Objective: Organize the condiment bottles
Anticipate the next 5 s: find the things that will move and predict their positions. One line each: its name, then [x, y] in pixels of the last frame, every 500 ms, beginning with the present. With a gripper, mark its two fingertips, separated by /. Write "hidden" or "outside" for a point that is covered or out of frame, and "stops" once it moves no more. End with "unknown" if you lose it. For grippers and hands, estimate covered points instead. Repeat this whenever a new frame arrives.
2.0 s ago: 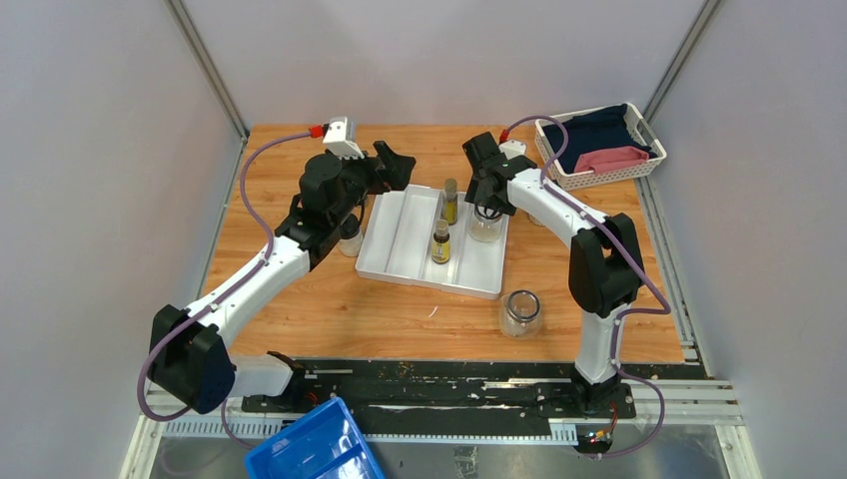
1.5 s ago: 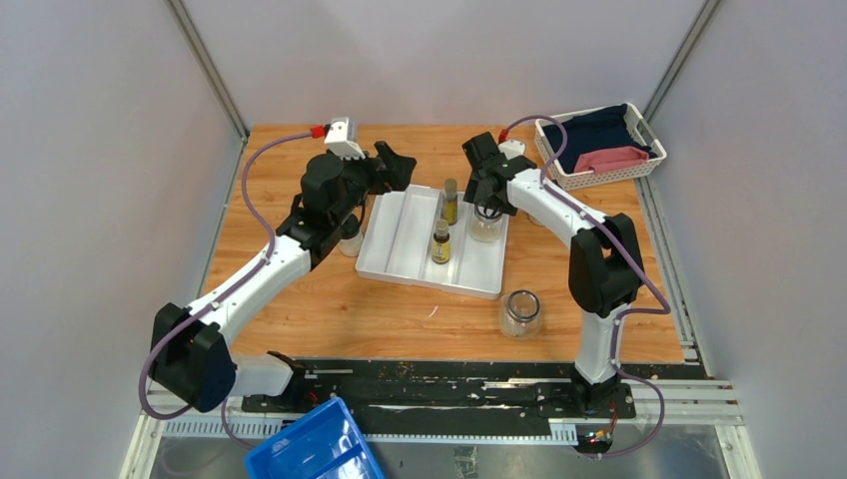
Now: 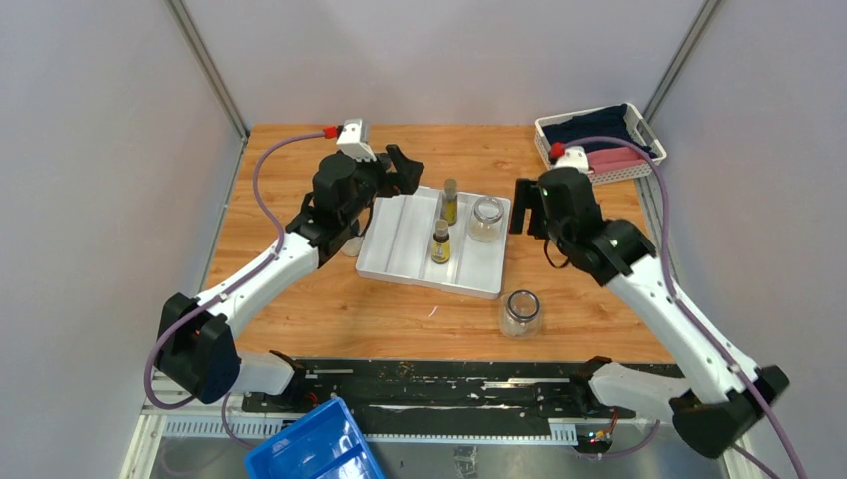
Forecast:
glass jar with silver lid: [520, 312] [520, 312] [520, 312] [520, 312] [518, 312] [517, 313] [516, 314] [516, 314] [515, 309] [505, 295] [492, 275]
robot's right gripper: [515, 213]/[554, 214] [511, 293]/[550, 293] [510, 301]/[551, 303] [504, 305]/[545, 302] [507, 307]/[546, 303] [503, 304]/[537, 302] [504, 301]/[534, 301] [505, 301]/[535, 302] [504, 295]/[536, 294] [492, 282]/[524, 279] [478, 260]/[509, 257]

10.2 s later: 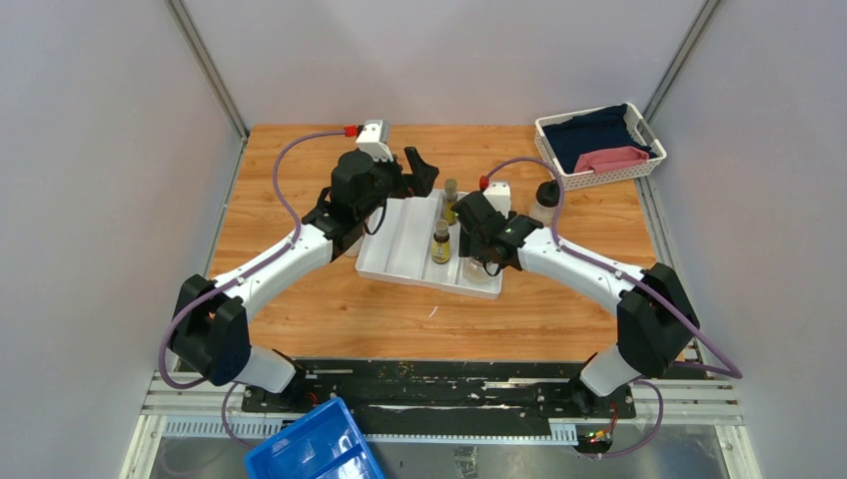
robot's left gripper: [404, 168]/[437, 169] [404, 168]/[438, 169] [404, 168]/[438, 169] [404, 168]/[438, 169] [404, 168]/[438, 169] [404, 168]/[438, 169] [404, 168]/[438, 169] [403, 164]/[437, 163] [393, 159]/[427, 155] stops
robot's right gripper: [470, 246]/[498, 247] [464, 246]/[492, 248] [465, 243]/[492, 248] [465, 243]/[492, 248] [464, 243]/[493, 248] [462, 244]/[497, 249] [457, 236]/[492, 241] [482, 209]/[520, 216] [534, 196]/[571, 206] [538, 198]/[572, 208] [536, 188]/[570, 197]

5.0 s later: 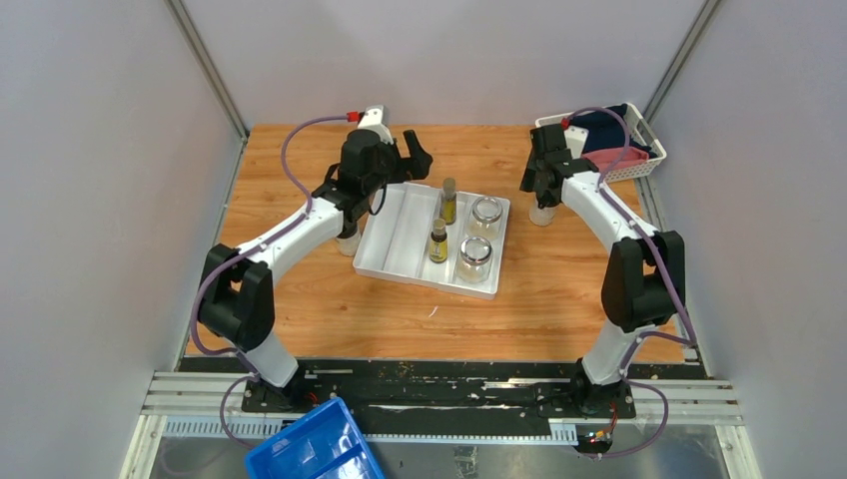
clear shaker bottle with black cap: [545, 204] [545, 204] [543, 204] [541, 204] [540, 204] [540, 206] [540, 206] [540, 206] [538, 203] [532, 195] [490, 167]
robot's left gripper: [397, 161]/[431, 157] [399, 163]/[432, 160] [399, 165]/[432, 162] [399, 165]/[432, 162] [399, 165]/[432, 162] [399, 165]/[432, 162] [400, 165]/[433, 162] [400, 167]/[432, 164] [399, 168]/[432, 165] [396, 167]/[429, 164] [371, 159]/[406, 154]
robot's right gripper: [537, 188]/[570, 197] [535, 183]/[566, 193] [539, 184]/[562, 192] [539, 184]/[561, 191] [538, 184]/[560, 191] [535, 184]/[562, 192] [533, 185]/[563, 194] [533, 192]/[559, 200] [535, 193]/[557, 200] [526, 180]/[550, 185] [482, 155]/[509, 154]

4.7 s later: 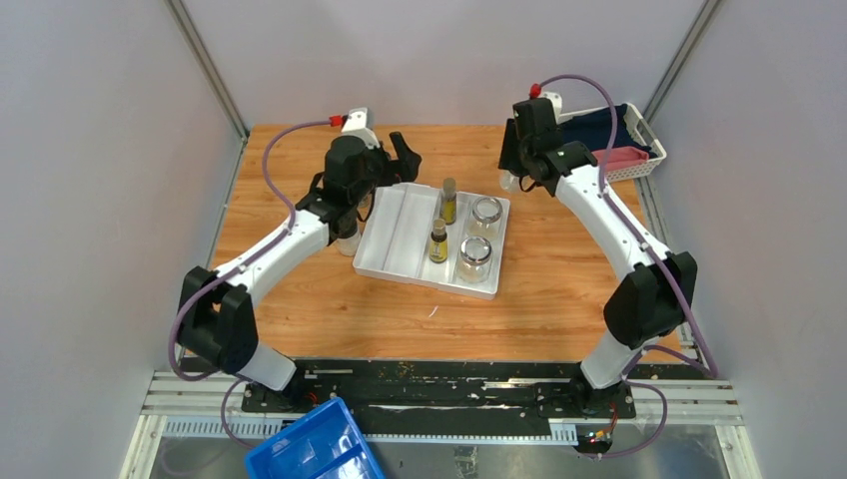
clear shaker bottle with black cap: [512, 169] [470, 164] [444, 168] [417, 171] [417, 182] [417, 191] [417, 199] stops
robot's left gripper: [384, 160]/[419, 156] [358, 166]/[394, 157] [339, 165]/[375, 153] stops
robot's right gripper: [509, 159]/[535, 162] [462, 156]/[489, 152] [416, 151]/[440, 142] [400, 162]/[422, 151] [405, 176]/[426, 164] [406, 188]/[426, 177] [406, 191]/[426, 180] stops

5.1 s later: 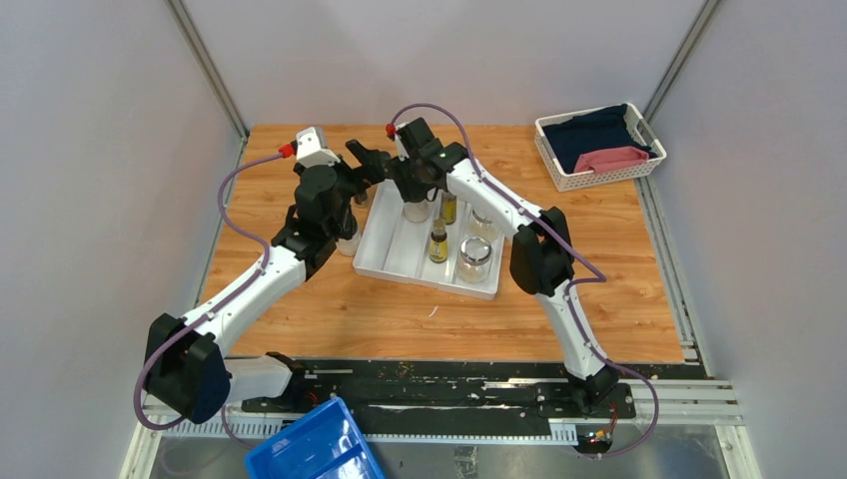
robot's left gripper: [342, 163]/[377, 150] [343, 164]/[378, 151] [343, 165]/[378, 151] [344, 165]/[378, 151] [342, 168]/[377, 154] [345, 193]/[382, 183] [325, 202]/[366, 196] [325, 226]/[363, 221] [327, 227]/[364, 221] stops
robot's right gripper: [406, 195]/[425, 184] [405, 196]/[424, 185] [402, 195]/[425, 182] [401, 195]/[425, 181] [411, 166]/[436, 153] [453, 139]/[484, 128] [462, 168]/[492, 159] stops

